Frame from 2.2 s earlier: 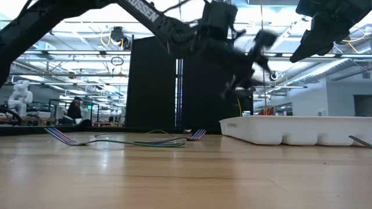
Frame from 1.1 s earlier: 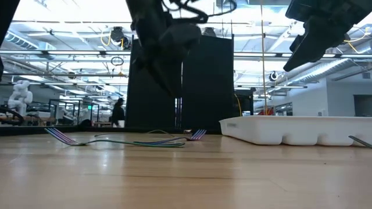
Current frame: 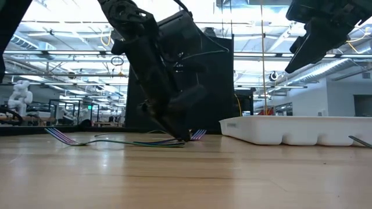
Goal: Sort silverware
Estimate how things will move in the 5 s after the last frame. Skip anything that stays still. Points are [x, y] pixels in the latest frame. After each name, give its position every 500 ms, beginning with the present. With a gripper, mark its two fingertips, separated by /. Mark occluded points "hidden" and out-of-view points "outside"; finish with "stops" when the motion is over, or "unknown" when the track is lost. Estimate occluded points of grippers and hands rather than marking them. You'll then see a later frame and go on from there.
iridescent fork: [172, 139] [179, 129] [208, 115] [243, 100] [277, 84] [290, 94] [289, 102] [290, 105] hidden hidden hidden
robot's left gripper: [181, 142]/[187, 143] [185, 136]/[185, 136] [218, 85]/[218, 85] [250, 69]/[250, 69] [288, 79]/[288, 79] [288, 94]/[288, 94] [288, 99]/[288, 99] [289, 100]/[291, 97] [291, 95]/[293, 90] [285, 58]/[289, 54] [233, 38]/[236, 37]
robot's right gripper: [291, 67]/[288, 70] [292, 67]/[288, 70] [299, 68]/[295, 71] [303, 65]/[299, 68] [305, 59]/[301, 63] stops

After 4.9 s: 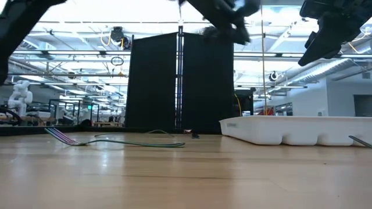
iridescent fork: hidden hidden hidden hidden hidden [311, 120] [301, 99] hidden hidden hidden [269, 1]
robot's left gripper: [248, 41]/[251, 39] [208, 39]/[211, 36] [189, 15]/[190, 11] [186, 9]/[186, 5] [186, 9]/[186, 5] [186, 9]/[186, 4] [186, 9]/[187, 5] [198, 34]/[199, 29] outside outside outside
robot's right gripper: [304, 60]/[301, 63] [299, 71]/[299, 74] [290, 96]/[294, 98] [295, 125]/[300, 125] [298, 139]/[303, 138] [300, 128]/[300, 128] [292, 101]/[292, 101] [249, 55]/[249, 55] outside outside outside

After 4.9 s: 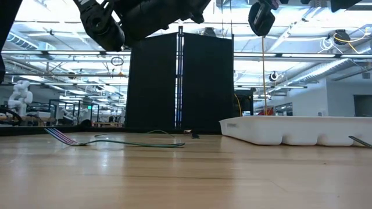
iridescent fork: [268, 1] [273, 1] [271, 2] hidden hidden hidden hidden hidden [250, 3] [233, 4] [249, 6]

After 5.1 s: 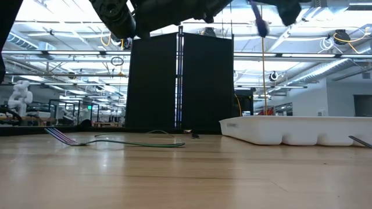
iridescent fork: [254, 7] hidden hidden hidden hidden hidden hidden hidden hidden hidden [219, 37]
robot's left gripper: outside [244, 18]/[245, 14] [241, 40]/[240, 35] outside outside outside outside outside outside outside [221, 33]/[222, 33]
robot's right gripper: outside outside outside outside outside outside outside outside outside outside outside/[253, 1]

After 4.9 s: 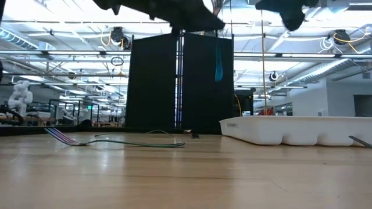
iridescent fork: [218, 37] [222, 39] [224, 40] [225, 38] [225, 36] [226, 30] [231, 23] [236, 17] [236, 20] stops
robot's left gripper: [225, 25]/[225, 25] [230, 32]/[230, 32] [231, 30]/[232, 30] [232, 30]/[233, 29] [234, 30]/[235, 29] [239, 20]/[240, 19] [240, 20]/[243, 14] [242, 14]/[244, 7] [241, 14]/[244, 7] [242, 13]/[242, 12] [242, 13]/[242, 13]
robot's right gripper: outside/[258, 5] [233, 3]/[235, 5] [227, 5]/[230, 7] [222, 12]/[224, 14] [223, 9]/[224, 9] [234, 1]/[234, 1] outside outside outside outside outside/[249, 3]

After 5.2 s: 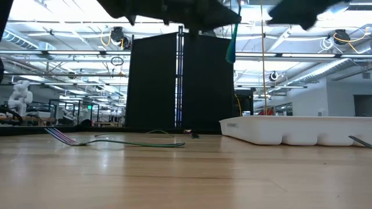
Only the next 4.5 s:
iridescent fork: [237, 23] [264, 48] [292, 72] [307, 90] [302, 96] [282, 108] [275, 114] hidden hidden hidden
robot's left gripper: [242, 19]/[242, 19] [277, 65]/[277, 65] [305, 87]/[305, 87] [313, 85]/[313, 85] [298, 100]/[298, 100] [292, 111]/[292, 111] [287, 120]/[287, 120] [288, 119]/[292, 116] [287, 115]/[292, 110] [273, 61]/[278, 57]
robot's right gripper: [268, 14]/[267, 22] [301, 44]/[300, 50] [301, 40]/[300, 47] [302, 40]/[300, 47] [302, 44]/[301, 49] [301, 43]/[300, 49] [295, 17]/[292, 26] [296, 19]/[293, 28] stops

